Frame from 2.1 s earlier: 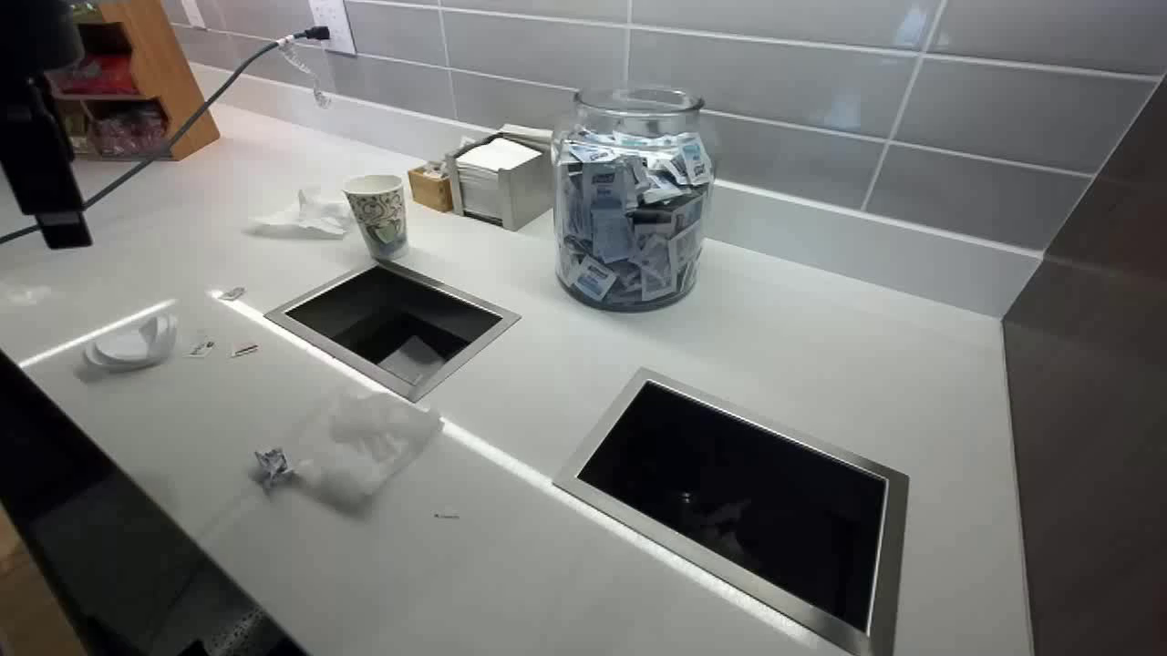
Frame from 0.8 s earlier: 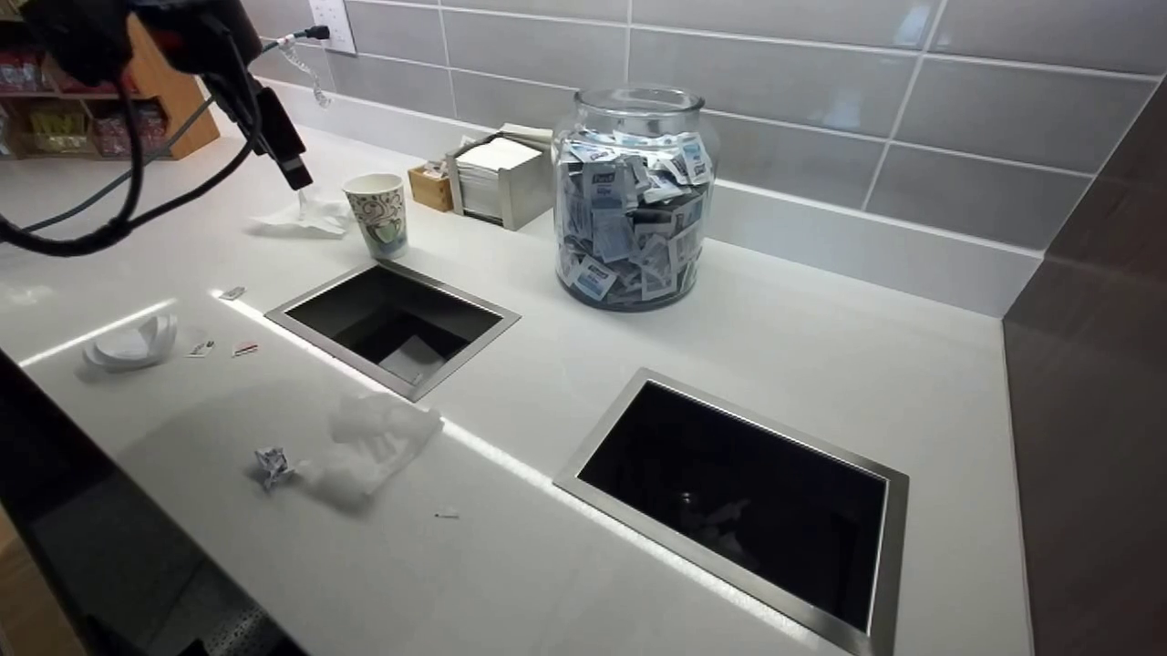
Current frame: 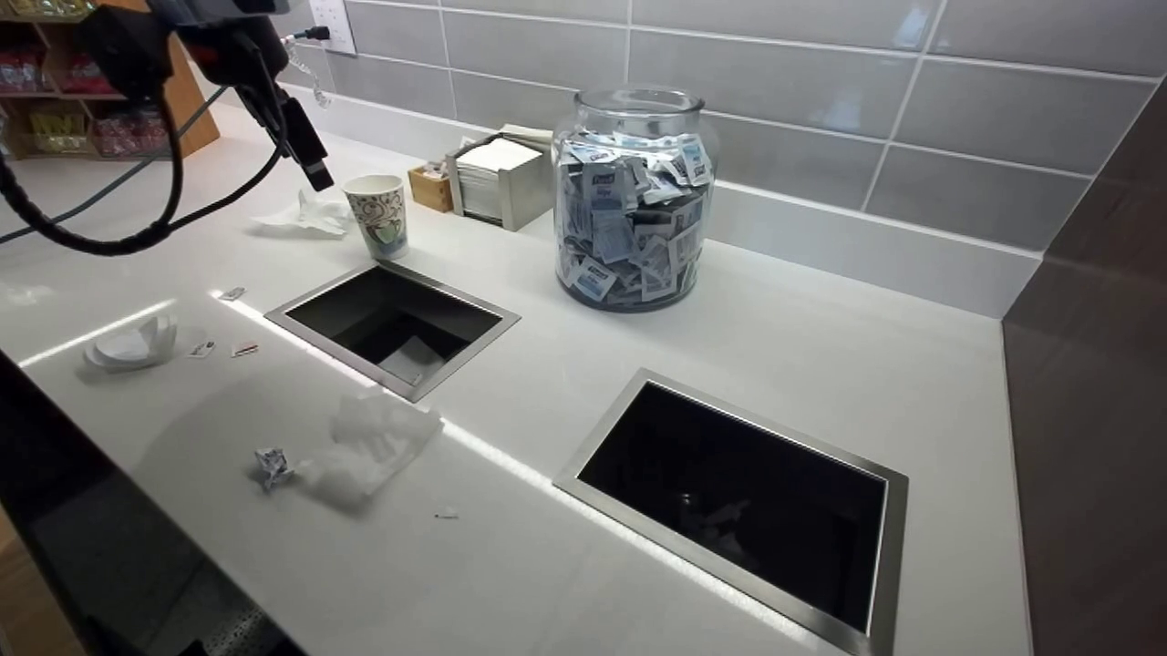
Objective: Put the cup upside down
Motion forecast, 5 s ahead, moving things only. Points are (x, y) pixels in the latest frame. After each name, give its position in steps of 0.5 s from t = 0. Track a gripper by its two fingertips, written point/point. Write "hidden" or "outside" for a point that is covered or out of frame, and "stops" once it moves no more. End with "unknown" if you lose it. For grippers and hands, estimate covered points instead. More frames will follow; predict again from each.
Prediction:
patterned paper cup: (379, 217) (379, 217) (379, 217) (379, 217) (379, 217) (386, 213) (400, 201) (419, 189) (429, 185) (421, 188) (418, 195)
gripper: (325, 187)/(294, 157) (352, 177)/(323, 147) (364, 189)/(340, 157) (380, 214)/(359, 183) (394, 223)/(377, 197) (404, 205)/(399, 198) (412, 187)/(411, 186) (423, 165)/(422, 165) (429, 152)/(428, 152) (424, 155)/(423, 155) (416, 161)/(415, 162)

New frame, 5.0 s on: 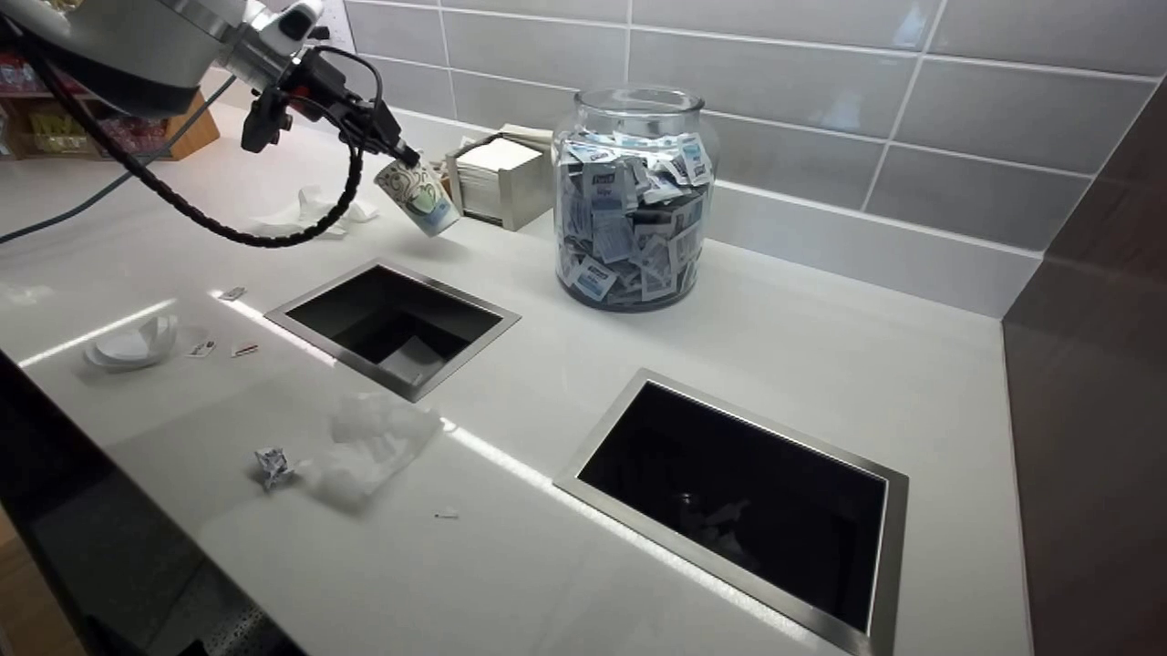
gripper: (416, 161)/(415, 162) (407, 169)/(405, 170) (405, 160)/(391, 174) (407, 150)/(386, 162) (402, 152)/(386, 147) (401, 154)/(387, 145) (397, 181)/(391, 163) (416, 188)/(422, 157) (428, 202)/(440, 168) (431, 211)/(447, 177) (432, 224)/(451, 189)

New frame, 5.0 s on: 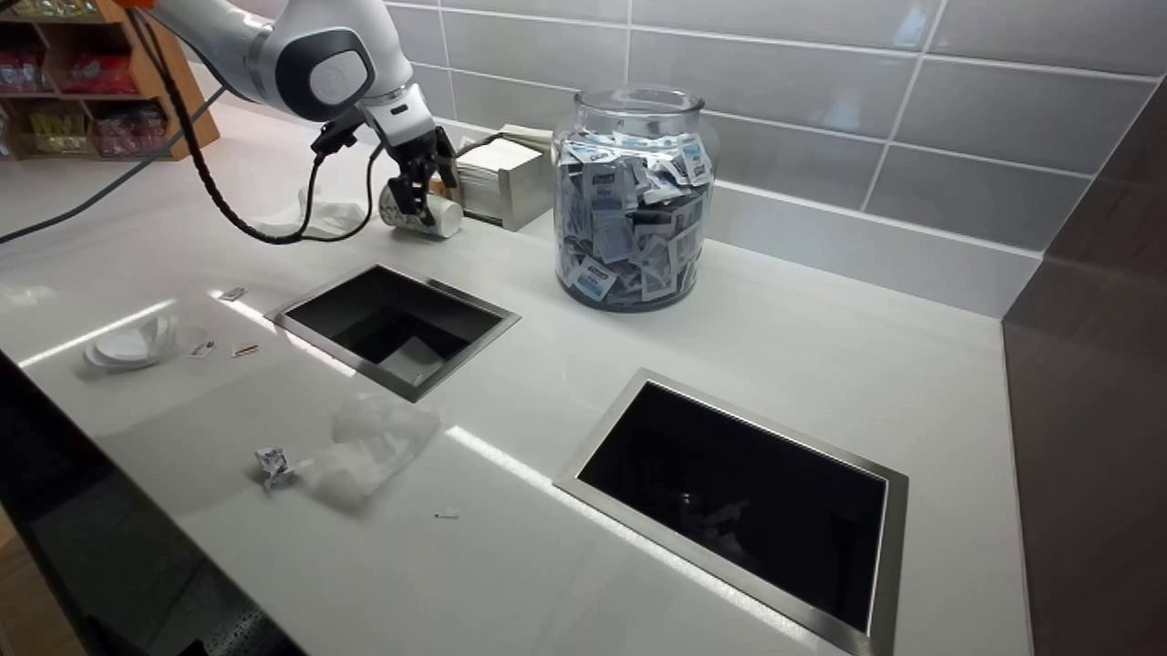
gripper: (432, 224)/(451, 189) (436, 232)/(455, 201) (446, 234)/(461, 210) (445, 233)/(459, 210) (428, 212)/(445, 190) (428, 195)/(447, 175) (421, 183)/(443, 168) (432, 179)/(453, 166) (443, 192)/(464, 181) (443, 195)/(464, 184) (434, 191)/(463, 174)

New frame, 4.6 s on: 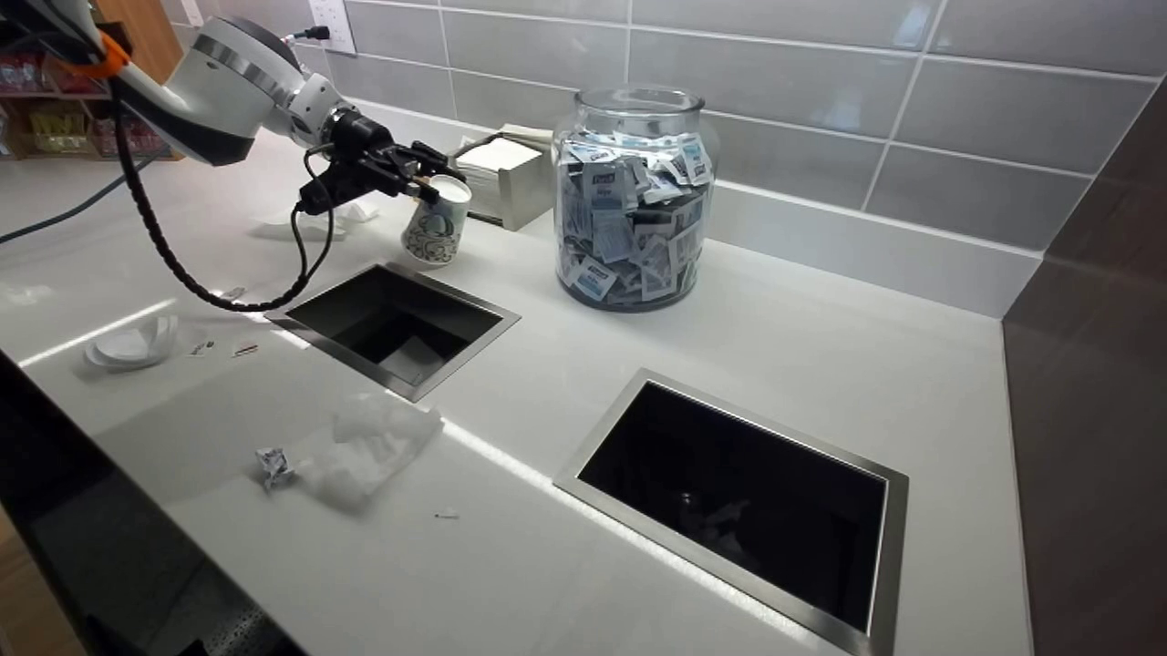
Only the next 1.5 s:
gripper: (440, 195)/(464, 182) (433, 189)/(463, 173) (428, 166)/(457, 145) (424, 143)/(448, 121)

